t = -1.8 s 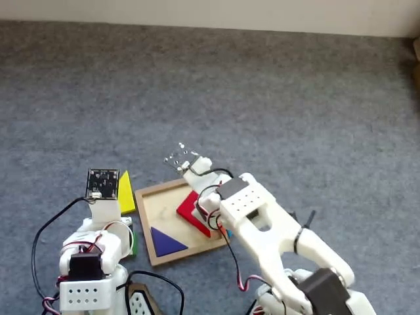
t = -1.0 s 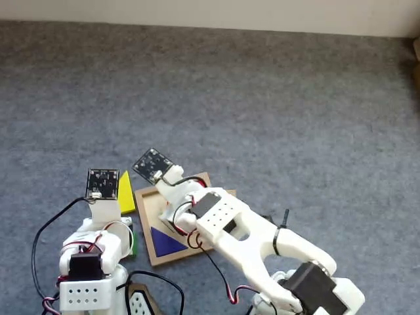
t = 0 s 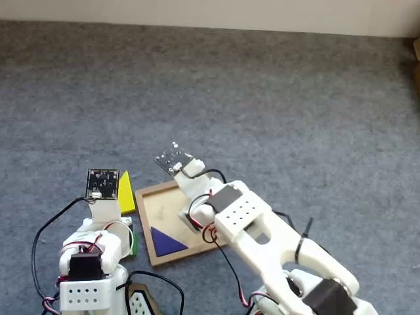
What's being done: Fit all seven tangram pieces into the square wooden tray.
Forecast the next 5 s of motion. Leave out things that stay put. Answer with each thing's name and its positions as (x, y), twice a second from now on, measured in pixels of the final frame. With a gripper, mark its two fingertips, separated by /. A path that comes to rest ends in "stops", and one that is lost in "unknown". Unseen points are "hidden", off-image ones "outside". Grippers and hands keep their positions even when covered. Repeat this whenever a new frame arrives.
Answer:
orange parallelogram: hidden hidden hidden (217, 199) hidden hidden hidden hidden (239, 196) (237, 190) (235, 180)
right gripper: (191, 215)/(197, 209) (191, 223)/(197, 217) (201, 214)/(208, 209) (212, 206)/(218, 201) (219, 206)/(226, 201) (226, 209)/(233, 204) (232, 213)/(239, 209) (232, 224)/(239, 219) (237, 223)/(244, 218) (239, 211)/(246, 206) (237, 194)/(244, 190)

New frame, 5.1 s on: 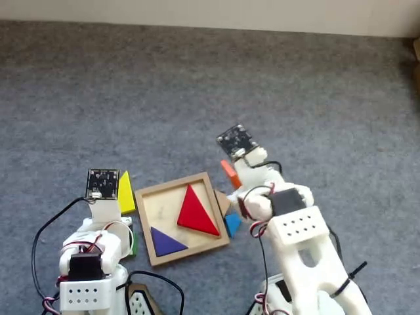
orange parallelogram: (234, 179) (209, 204) (190, 223) (181, 232) (179, 238) (182, 235) (184, 231) (183, 229) (185, 224) stops
large red triangle: (196, 215) (196, 215) (196, 215) (196, 215) (195, 213) (194, 209) (194, 207) stops
right gripper: (237, 192)/(244, 188) (213, 215)/(219, 209) (194, 232)/(199, 226) (185, 240)/(191, 234) (183, 246)/(188, 240) (185, 243)/(190, 236) (186, 239)/(192, 232) (187, 237)/(192, 231) (190, 232)/(196, 224) (190, 230)/(197, 218) (191, 230)/(198, 216)

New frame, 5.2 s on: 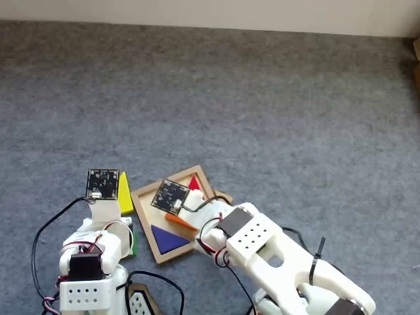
right gripper: (191, 230)/(198, 216) (191, 227)/(199, 214) (191, 224)/(198, 214) (201, 219)/(207, 212) (209, 214)/(214, 210) (209, 212)/(213, 208) (196, 219)/(200, 215) (184, 226)/(188, 221) (183, 226)/(187, 221) (182, 225)/(185, 220) (189, 229)/(193, 224)

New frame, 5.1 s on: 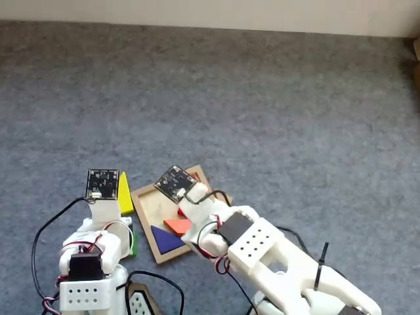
left gripper: (105, 211)/(110, 211) (105, 211)/(110, 211) (105, 211)/(110, 211) (105, 211)/(110, 211) (105, 211)/(110, 211) (105, 211)/(110, 211) (105, 211)/(110, 211) (105, 211)/(110, 211) (101, 199)/(106, 201) (122, 194)/(127, 198) (164, 214)/(168, 219)
right gripper: (191, 230)/(195, 225) (188, 234)/(192, 229) (186, 234)/(190, 230) (186, 229)/(190, 225) (186, 224)/(190, 220) (203, 213)/(207, 208) (237, 206)/(244, 203) (259, 213)/(271, 211) (259, 217)/(270, 214) (262, 212)/(274, 211) (262, 212)/(274, 211)

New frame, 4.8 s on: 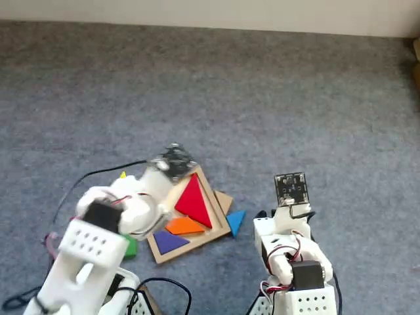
orange parallelogram: (181, 226) (181, 226) (184, 226) (186, 227) (191, 219) (195, 214) (190, 226) stops
left gripper: (150, 207)/(154, 212) (184, 224)/(188, 230) (188, 231)/(191, 238) (185, 222)/(191, 235) (186, 212)/(193, 227) (188, 212)/(194, 224) (190, 223)/(196, 234) (193, 220)/(199, 233) (172, 202)/(181, 213) (122, 203)/(138, 215) (110, 201)/(130, 216)

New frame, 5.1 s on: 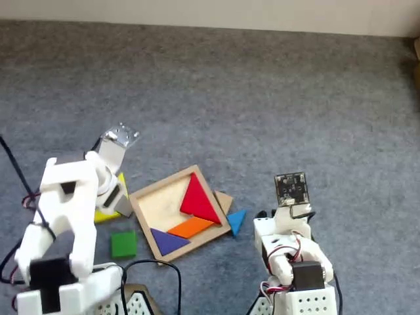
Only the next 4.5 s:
large yellow triangle: (114, 202) (112, 199) (113, 198) (113, 196) (113, 193) (113, 189) stops
left gripper: (110, 200)/(129, 215) (109, 196)/(130, 210) (113, 194)/(134, 206) (117, 192)/(137, 202) (119, 188)/(140, 198) (122, 183)/(142, 194) (118, 181)/(142, 195) (113, 181)/(140, 197) (107, 180)/(139, 198) (106, 180)/(139, 199)

